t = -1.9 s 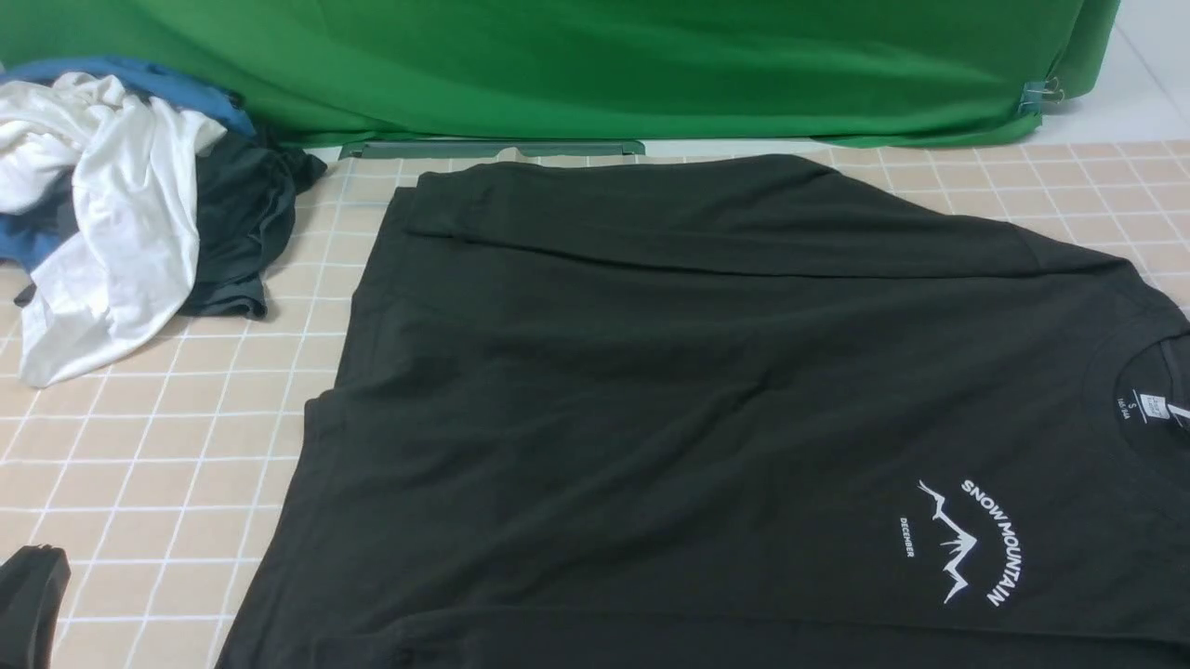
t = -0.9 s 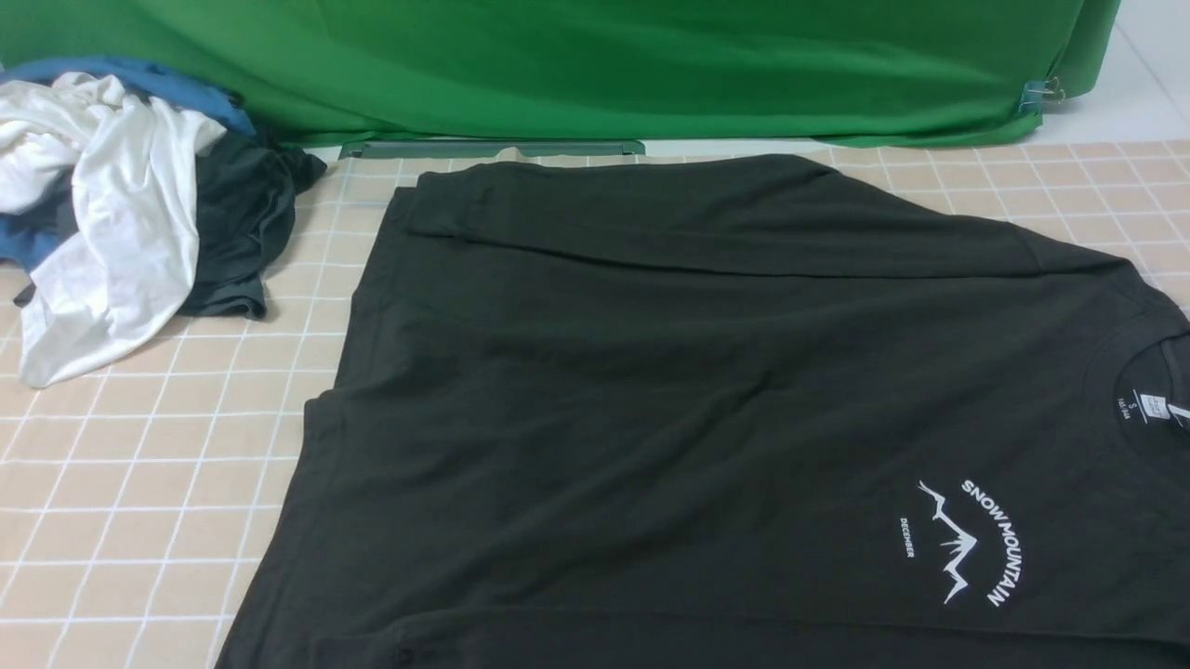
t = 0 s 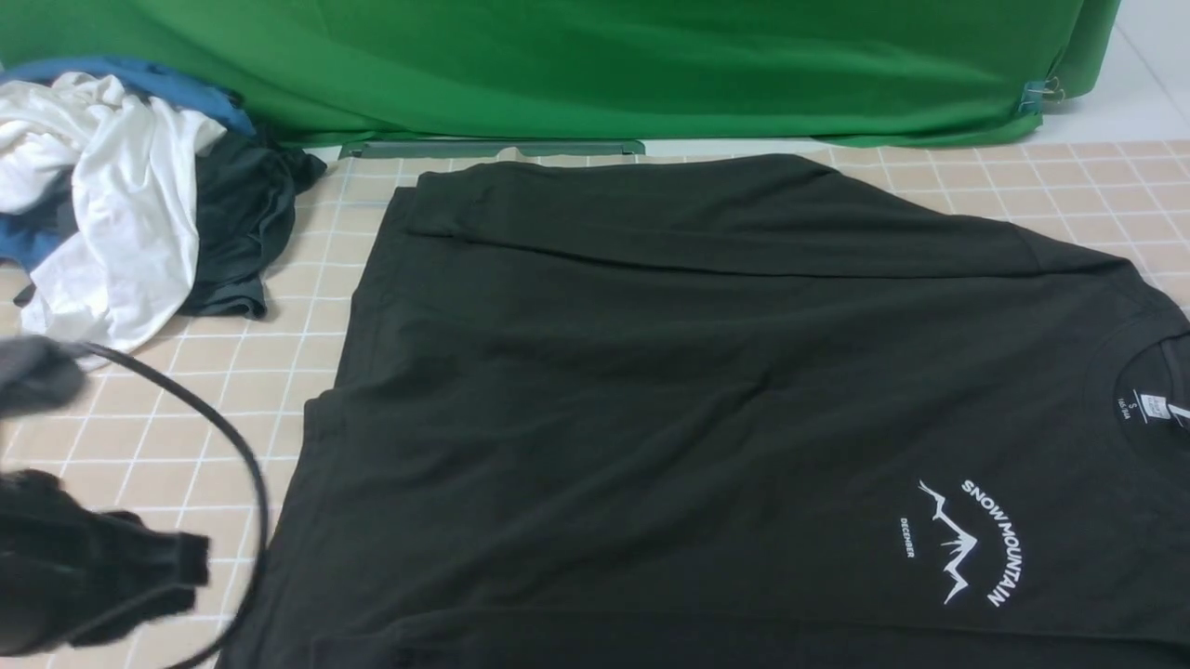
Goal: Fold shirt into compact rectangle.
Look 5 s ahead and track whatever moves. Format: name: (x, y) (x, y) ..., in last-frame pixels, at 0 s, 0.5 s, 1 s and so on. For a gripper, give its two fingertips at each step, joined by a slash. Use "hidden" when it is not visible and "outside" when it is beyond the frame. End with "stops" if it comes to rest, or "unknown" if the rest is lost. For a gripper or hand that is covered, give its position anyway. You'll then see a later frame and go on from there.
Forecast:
robot's left gripper: (177, 588)/(180, 587) (280, 658)/(282, 659) (300, 631)/(354, 651) (334, 664)/outside (351, 597)/(356, 600) (314, 400)/(319, 402) (333, 337)/(338, 339) (315, 302)/(350, 318) (357, 211)/(359, 212) (402, 213)/(438, 213) (401, 218)/(451, 222)
robot's right gripper: outside outside (1023, 459)/(1028, 457) (1015, 417)/(1021, 416) (1016, 413)/(1021, 411) (1019, 381)/(1025, 380) (1019, 381)/(1025, 379) (1017, 395)/(1023, 393) (1027, 439)/(1033, 438) stops

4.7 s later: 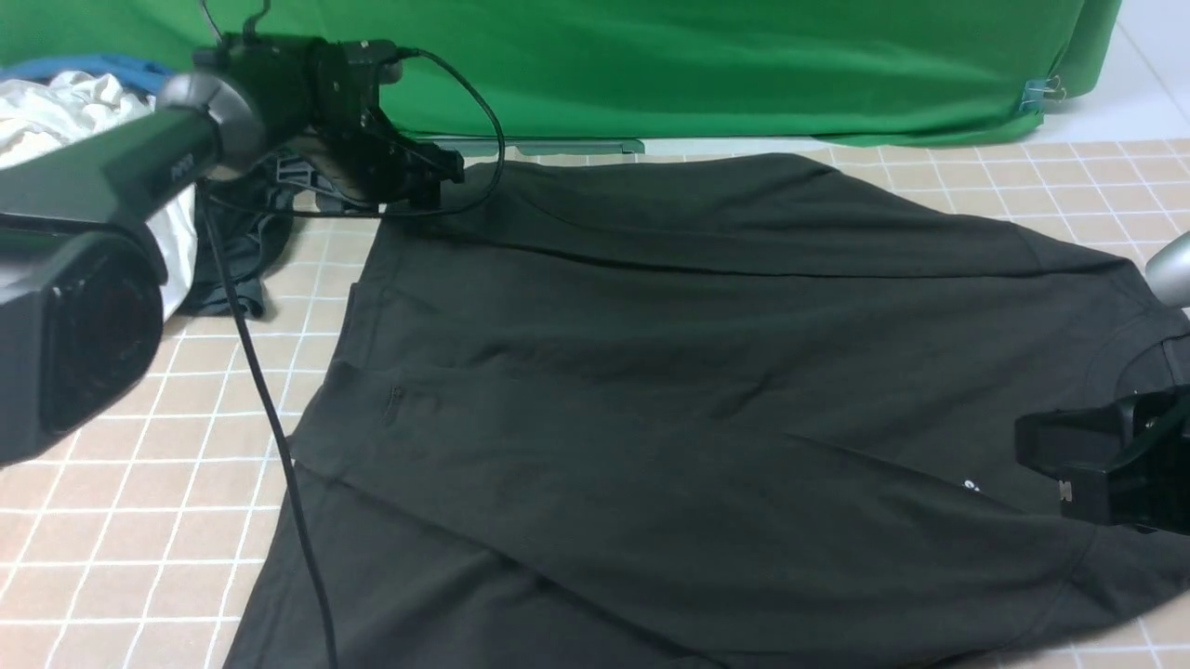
robot's left gripper: (395, 213)/(446, 213) (403, 199)/(454, 205) (421, 221)/(471, 227) (447, 223)/(451, 224) (410, 170)/(414, 171) (376, 231)/(381, 232) (371, 373)/(376, 373) (314, 384)/(346, 387) (282, 617)/(290, 617) outside outside
robot's right gripper: (1028, 439)/(1033, 438) (1027, 439)/(1033, 438) (1027, 437)/(1033, 436) (1026, 437)/(1034, 435) (1025, 438)/(1035, 436) (1025, 456)/(1036, 453) (1023, 450)/(1037, 447) (1072, 440)/(1087, 437) (1084, 465)/(1092, 464) stops

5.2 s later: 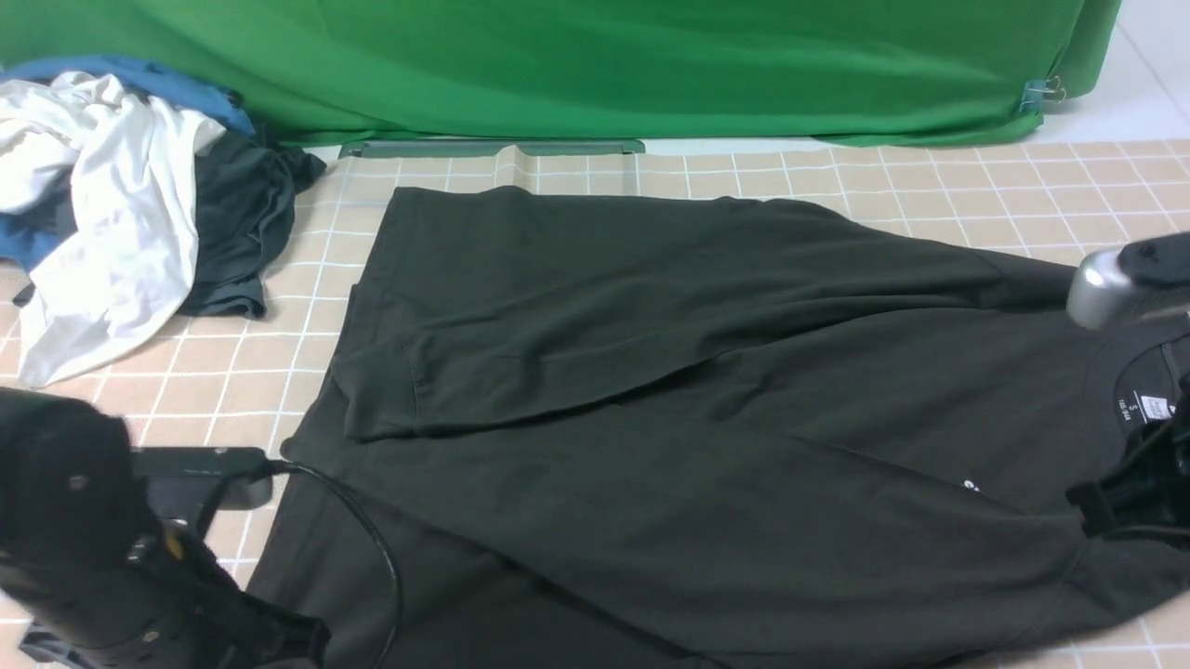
black long-sleeve shirt: (707, 442) (696, 449) (692, 452) (692, 453) (703, 474) (703, 479) (740, 442) (721, 397) (707, 361) stops
robot's left gripper: outside outside outside outside outside outside (252, 479)/(258, 479) (337, 231)/(342, 230) (375, 220)/(380, 219) stops
robot's right gripper: (1102, 510)/(1109, 508) (1145, 601)/(1176, 601) (1051, 638)/(1131, 648) (1072, 628)/(1081, 629) outside outside (1175, 613)/(1184, 612) (1075, 391)/(1083, 390) (1028, 311)/(1078, 314) (794, 370)/(842, 355) (774, 366)/(819, 347)

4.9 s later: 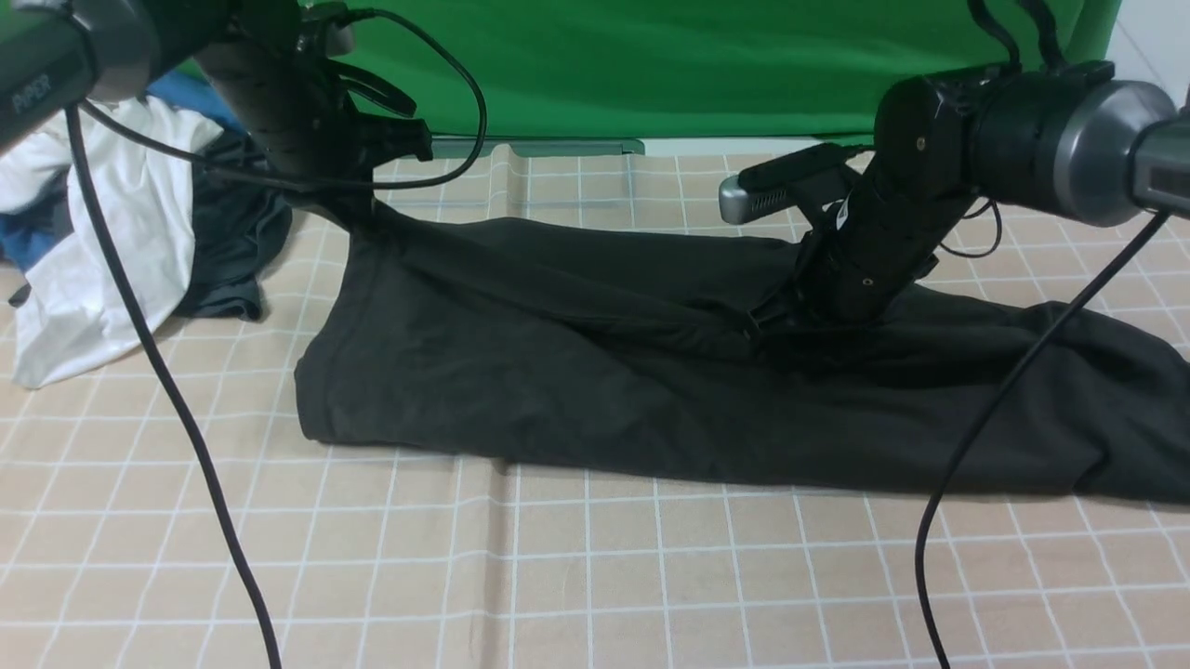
black long-sleeve shirt: (707, 361) (705, 349) (703, 341) (706, 348) (707, 349) (708, 343) (709, 336) (710, 329) (718, 336) stops
robot's left gripper: (374, 229)/(379, 228) (375, 226)/(380, 226) (375, 162)/(380, 161) (378, 188)/(383, 188) (377, 192)/(382, 192) (377, 193)/(382, 193) (370, 165)/(375, 164) (392, 184)/(396, 183) (357, 157)/(396, 153) (437, 226)/(440, 226) (471, 396)/(474, 397)
robot's right gripper: (773, 361)/(821, 341) (803, 350)/(809, 347) (861, 265)/(867, 262) (826, 272)/(865, 255) (803, 304)/(851, 285) (801, 312)/(815, 305) (833, 226)/(842, 222) (821, 208)/(830, 204) (820, 173)/(854, 153) (1104, 193)/(1109, 191) (1047, 290)/(1095, 281)

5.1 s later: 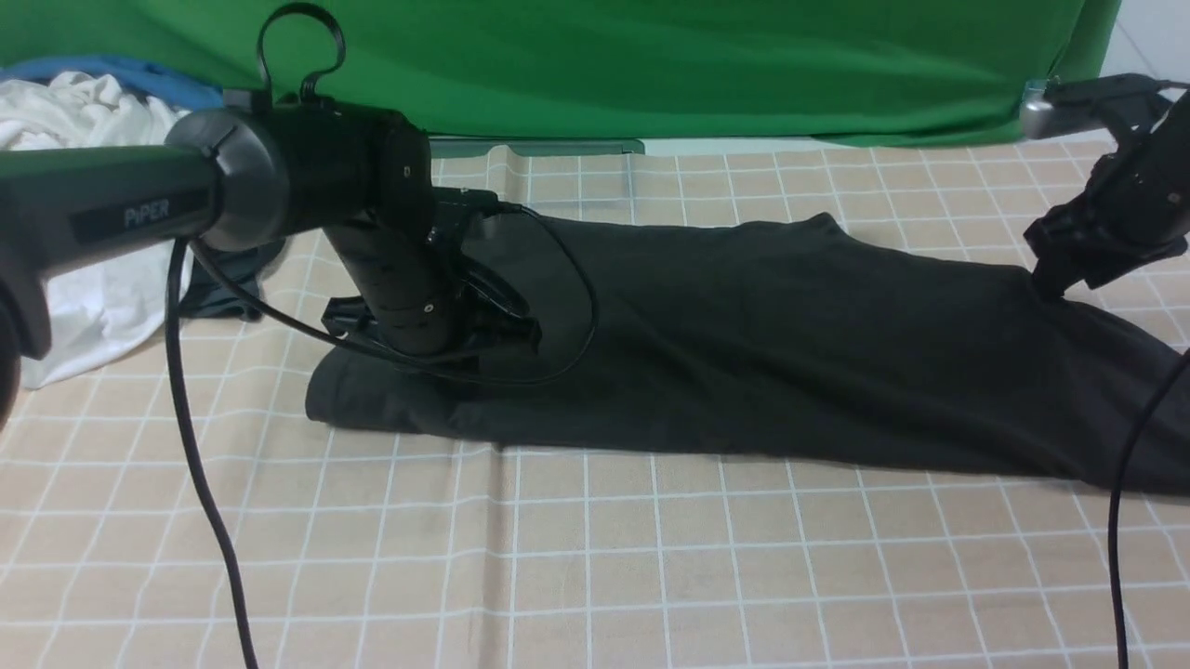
black long-sleeve shirt: (721, 340) (721, 340) (725, 340) (727, 341) (729, 342) (730, 342) (732, 342) (736, 341) (755, 337) (735, 329) (662, 322)
robot's left gripper: (470, 400)/(473, 400) (471, 399)/(473, 400) (471, 399)/(473, 400) (449, 324)/(451, 324) (423, 415)/(425, 415) (424, 412)/(427, 412) (424, 413)/(427, 413) (423, 414)/(426, 414) (422, 414)/(424, 414) (358, 367)/(361, 368) (165, 305)/(168, 306)
robot's right gripper: (1041, 290)/(1089, 280) (1048, 307)/(1053, 306) (1053, 291)/(1064, 288) outside outside outside outside (1188, 399)/outside outside outside (745, 125)/(762, 127)

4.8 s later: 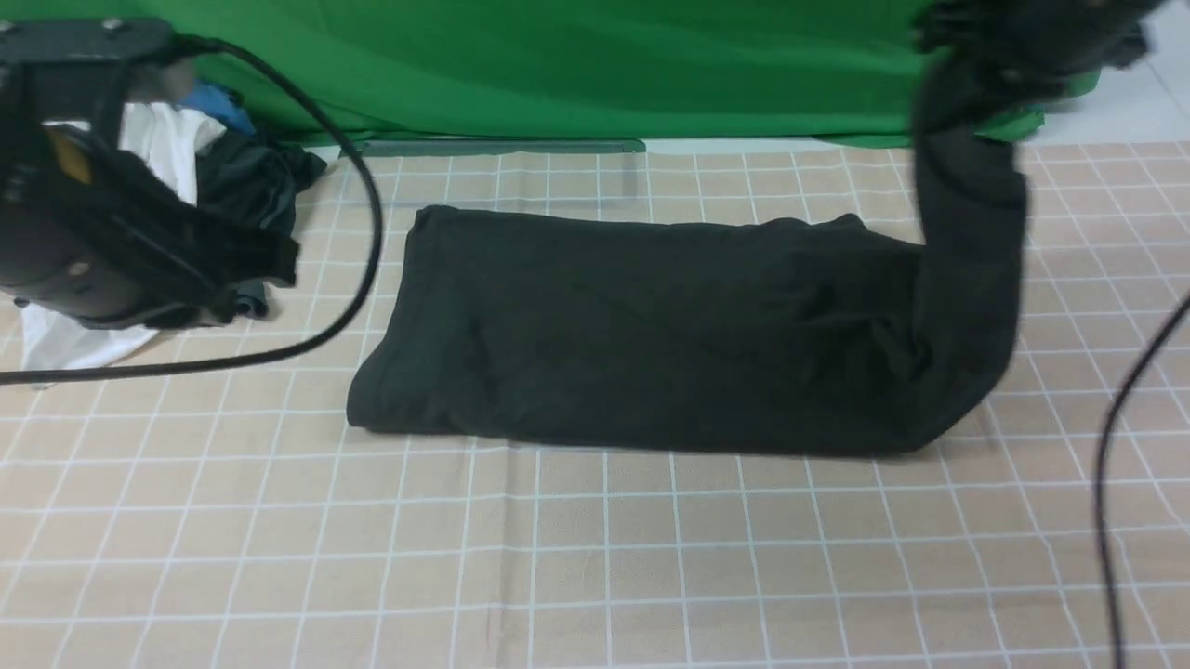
black long-sleeve shirt: (688, 320) (623, 325) (611, 328) (600, 330) (595, 331) (595, 331) (595, 331) (595, 331) (579, 330) (556, 331) (553, 331)
robot's left gripper: (220, 315)/(224, 316) (166, 307)/(170, 307) (167, 308)/(171, 308) (173, 320)/(177, 320) (179, 333)/(183, 333) (360, 241)/(363, 241) (432, 250)/(487, 262) (445, 308)/(496, 320) (434, 285)/(440, 286) (378, 292)/(388, 293) (376, 227)/(390, 228)
robot's right gripper: (916, 115)/(934, 116) (574, 179)/(591, 182) (475, 221)/(491, 224) (441, 234)/(490, 243) (589, 284)/(594, 283) (749, 128)/(754, 126) (934, 176)/(939, 174) (966, 115)/(972, 113) (966, 115)/(971, 113) (956, 86)/(962, 84) (969, 70)/(975, 68)

